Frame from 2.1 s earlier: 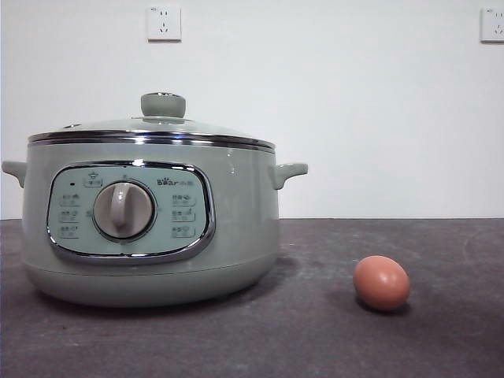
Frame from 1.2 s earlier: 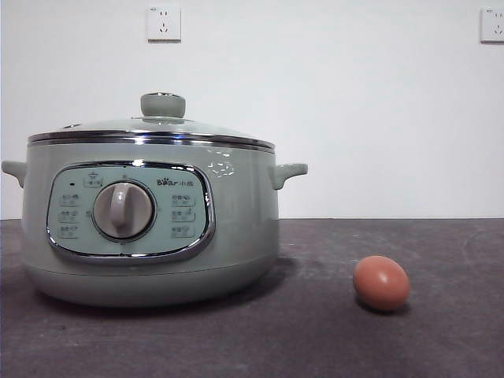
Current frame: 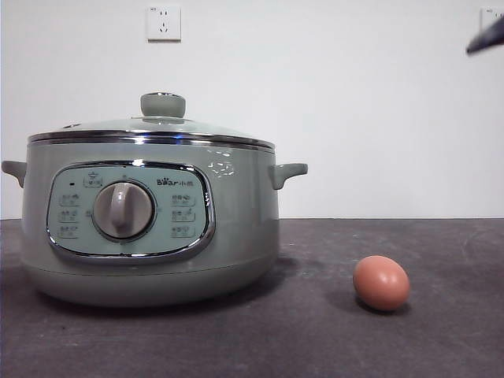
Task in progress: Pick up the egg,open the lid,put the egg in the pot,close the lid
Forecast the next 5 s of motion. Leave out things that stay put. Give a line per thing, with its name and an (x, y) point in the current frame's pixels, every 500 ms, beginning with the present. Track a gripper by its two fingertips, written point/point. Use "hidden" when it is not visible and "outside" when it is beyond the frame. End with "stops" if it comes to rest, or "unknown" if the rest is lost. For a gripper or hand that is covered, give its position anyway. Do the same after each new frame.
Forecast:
brown egg: (381, 283) (381, 283) (385, 282) (411, 176) (443, 92) (460, 76) (419, 51) (292, 26) hidden hidden hidden
glass pot lid with knob: (153, 128) (153, 128) (153, 128) (153, 128) (153, 128) (153, 128) (134, 81) (102, 2) hidden hidden hidden
left gripper: outside outside outside (74, 25)/(110, 0) (108, 66)/(150, 48) (148, 113)/(194, 105) (150, 113)/(190, 108) outside outside outside outside
right gripper: (468, 52)/(502, 83) (348, 191)/(429, 205) (353, 287)/(416, 288) (378, 193)/(428, 201) (403, 106)/(454, 122) (419, 93)/(470, 110) (381, 60)/(427, 84) (260, 25)/(298, 56) (172, 124)/(209, 140) (154, 193)/(191, 201) (144, 200)/(195, 209)

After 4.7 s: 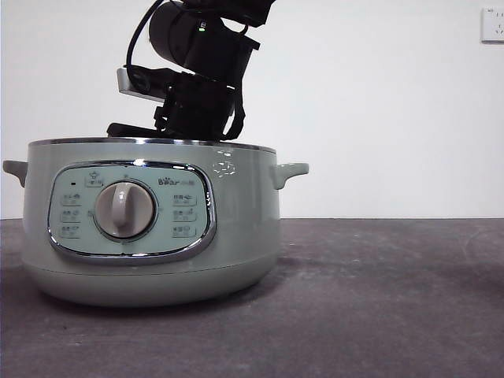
glass pot lid with knob: hidden hidden hidden (120, 33) (127, 60) (142, 102) (149, 119) (151, 124) (156, 128) stops
left gripper: outside outside outside outside (130, 54)/(172, 51) (141, 80)/(182, 77) (148, 99)/(188, 97) (149, 105)/(189, 103) (152, 112)/(193, 109) (148, 114)/(195, 112) (141, 74)/(195, 62)
right gripper: (154, 202)/(191, 209) (138, 198)/(197, 209) outside outside outside outside outside outside outside outside outside

